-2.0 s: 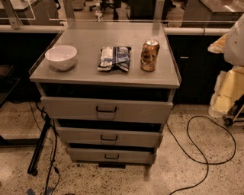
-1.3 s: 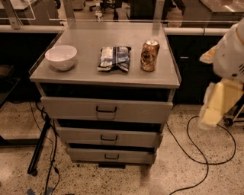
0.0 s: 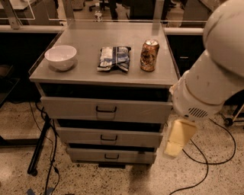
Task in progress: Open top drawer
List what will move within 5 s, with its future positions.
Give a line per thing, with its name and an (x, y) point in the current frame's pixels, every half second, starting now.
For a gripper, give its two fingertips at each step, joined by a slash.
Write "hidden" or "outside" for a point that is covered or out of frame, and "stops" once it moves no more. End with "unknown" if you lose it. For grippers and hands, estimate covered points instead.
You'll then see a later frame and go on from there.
gripper with yellow fingers: (170, 90)/(169, 156) (160, 96)/(153, 157) (147, 98)/(138, 156) (137, 100)/(127, 154) (134, 103)/(124, 156) (127, 100)/(116, 150) (119, 97)/(109, 145) (117, 102)/(104, 151) (112, 109)/(96, 158) (110, 107)/(95, 156) (105, 102)/(91, 150)

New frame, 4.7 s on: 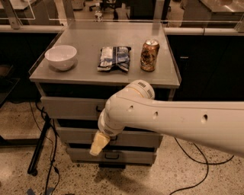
grey drawer with black handle: (106, 108) (106, 108) (106, 108) (106, 108) (106, 108) (106, 109) (105, 111) (104, 115) (103, 118) (101, 121) (100, 124)
gripper with yellow fingers: (108, 106)/(93, 154) (104, 100)/(91, 148) (102, 99)/(89, 147) (101, 101)/(88, 149) (103, 104)/(88, 152) (103, 104)/(88, 153) (103, 109)/(88, 159) (104, 115)/(87, 166) (104, 121)/(85, 173) (106, 127)/(87, 182) (107, 133)/(90, 192)

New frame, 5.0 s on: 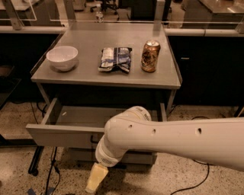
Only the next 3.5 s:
grey drawer with black handle: (100, 124) (99, 125) (99, 126) (99, 126) (98, 128) (97, 129) stops
gripper with yellow fingers: (107, 133)/(90, 192) (107, 135)/(90, 193) (108, 136)/(90, 193) (108, 136)/(91, 193) (108, 139)/(91, 193) (108, 141)/(92, 193) stops

